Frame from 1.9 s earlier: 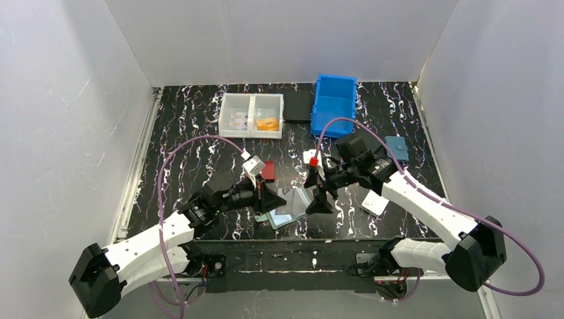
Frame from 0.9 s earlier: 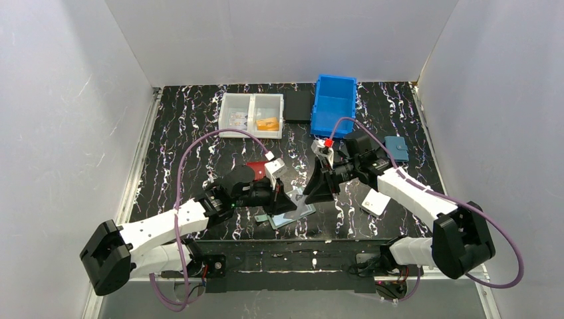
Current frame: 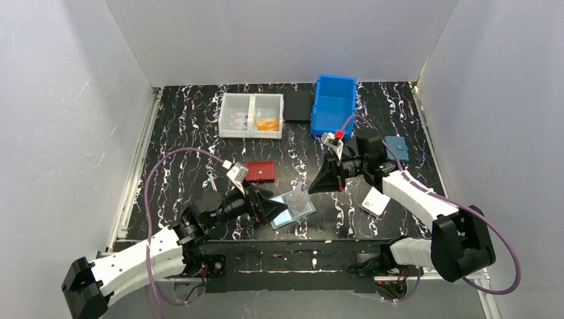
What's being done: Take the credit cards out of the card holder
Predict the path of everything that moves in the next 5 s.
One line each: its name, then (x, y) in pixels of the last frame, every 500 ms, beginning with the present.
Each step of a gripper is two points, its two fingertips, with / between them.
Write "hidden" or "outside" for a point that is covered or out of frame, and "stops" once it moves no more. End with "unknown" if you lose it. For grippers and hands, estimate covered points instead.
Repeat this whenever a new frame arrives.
silver credit card: (298, 197) (296, 189) (291, 185) (269, 165) (254, 141) (239, 117) (237, 119) (236, 122) (234, 121) stops
robot's left gripper: (273, 193)/(288, 205) (280, 196)/(291, 201) (292, 196)/(293, 197) (252, 165)/(253, 166) (228, 128)/(229, 128) (233, 117)/(233, 118) (227, 119)/(228, 120) (232, 124)/(232, 125) (230, 118)/(233, 125) (224, 103)/(232, 111) (224, 119)/(238, 121)
robot's right gripper: (307, 191)/(307, 191) (304, 185)/(304, 185) (304, 185)/(304, 185) (315, 183)/(316, 170) (318, 180)/(320, 168) (319, 180)/(321, 167) (320, 178)/(322, 168) (321, 178)/(323, 168) (321, 177)/(323, 167) (321, 177)/(323, 167) (323, 182)/(327, 168)

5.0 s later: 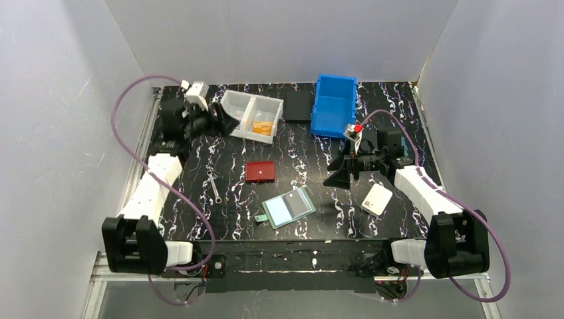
robot's left gripper: (224, 121)/(238, 122) (232, 181)/(243, 181) (231, 196)/(243, 193) (250, 204)/(266, 206) (253, 203)/(272, 201) (271, 205)/(289, 202) (283, 207)/(294, 203) (283, 210)/(291, 207) stops
robot's right gripper: (323, 182)/(327, 168) (326, 184)/(331, 167) (326, 185)/(330, 168) (326, 189)/(329, 173) (327, 190)/(330, 173) (314, 189)/(318, 182) (304, 193)/(308, 191) (300, 200)/(304, 199) stops

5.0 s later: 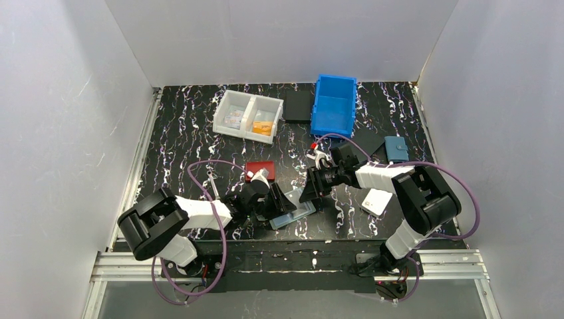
robot's left gripper: (287, 211)/(295, 207) (290, 211)/(298, 207) (296, 211)/(300, 209) (295, 212)/(296, 211) (295, 212)/(296, 211) (295, 212)/(295, 211) (292, 213)/(294, 212) (280, 216)/(291, 209) (280, 206)/(290, 199) (281, 199)/(289, 193) (283, 200)/(293, 191)

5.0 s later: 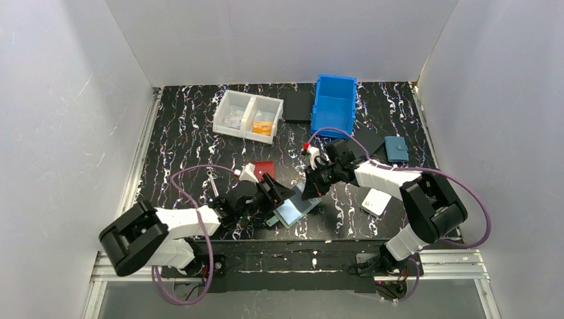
light green card holder: (295, 205) (295, 208) (295, 209) (295, 209) (295, 210) (294, 210) (294, 203) (296, 202) (297, 203) (294, 206) (280, 216)
black credit card: (300, 199) (300, 203) (296, 208) (290, 212) (289, 213) (288, 212) (292, 204) (295, 203) (295, 205) stops
robot's left gripper: (283, 200)/(294, 191) (288, 202)/(299, 191) (288, 203)/(293, 197) (286, 207)/(289, 205) (283, 212)/(288, 209) (286, 213)/(286, 212) (291, 202)/(292, 203) (294, 204)/(295, 205) (295, 204)/(295, 205) (287, 204)/(288, 205) (279, 208)/(280, 208)
robot's right gripper: (302, 198)/(302, 198) (297, 203)/(298, 202) (294, 210)/(295, 206) (295, 208)/(298, 203) (297, 203)/(300, 200) (296, 204)/(299, 201) (299, 197)/(301, 193) stops

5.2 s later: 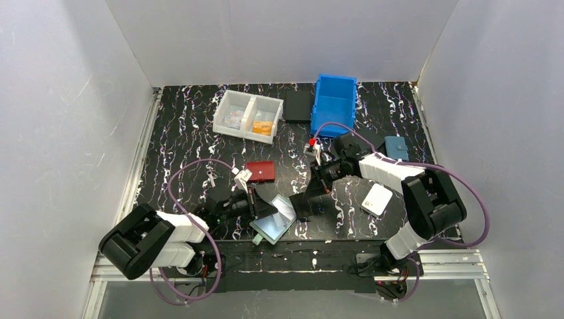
black credit card: (300, 205) (302, 203) (303, 200) (304, 199) (301, 197) (289, 188) (292, 185) (296, 182) (302, 178) (311, 162) (327, 122)
robot's left gripper: (277, 209)/(278, 209) (262, 207)/(270, 204) (263, 205)/(274, 203) (294, 202)/(301, 205) (302, 206)/(302, 207) (286, 190)/(287, 191) (282, 180)/(282, 181) (289, 181)/(290, 182) (276, 178)/(292, 204) (266, 197)/(286, 213) (257, 205)/(276, 216)
robot's right gripper: (303, 197)/(303, 197) (309, 189)/(309, 189) (309, 190)/(309, 190) (307, 191)/(307, 191) (308, 192)/(306, 186) (311, 183)/(311, 177) (304, 171)/(308, 177) (297, 183)/(297, 184) (303, 181)/(303, 181) (316, 162)/(316, 162) (336, 115)/(336, 115)

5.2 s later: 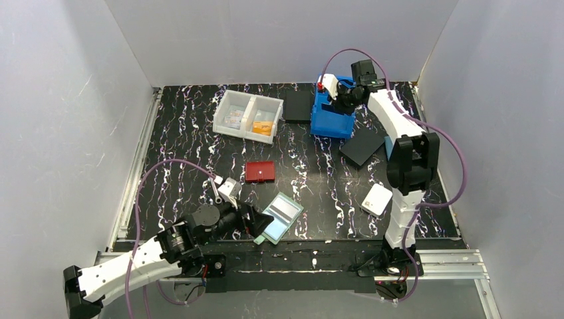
black credit card: (332, 108) (332, 118) (329, 122) (325, 124) (321, 128) (316, 132) (310, 159) (305, 186) (307, 185) (323, 155) (343, 117)
robot's left gripper: (255, 206)/(274, 216) (262, 201)/(279, 211) (297, 160)/(314, 162) (317, 151)/(329, 150) (322, 145)/(327, 144) (321, 144)/(321, 144) (303, 179)/(303, 179) (289, 196)/(290, 197) (292, 195)/(292, 196) (265, 179)/(280, 197) (248, 196)/(264, 208)
robot's right gripper: (335, 111)/(335, 111) (333, 116)/(333, 116) (325, 128)/(325, 128) (326, 129)/(326, 129) (325, 132)/(325, 132) (324, 136)/(325, 140) (337, 151)/(341, 130) (321, 186)/(315, 166) (308, 182)/(308, 182) (332, 145)/(332, 145) (342, 107)/(342, 107)

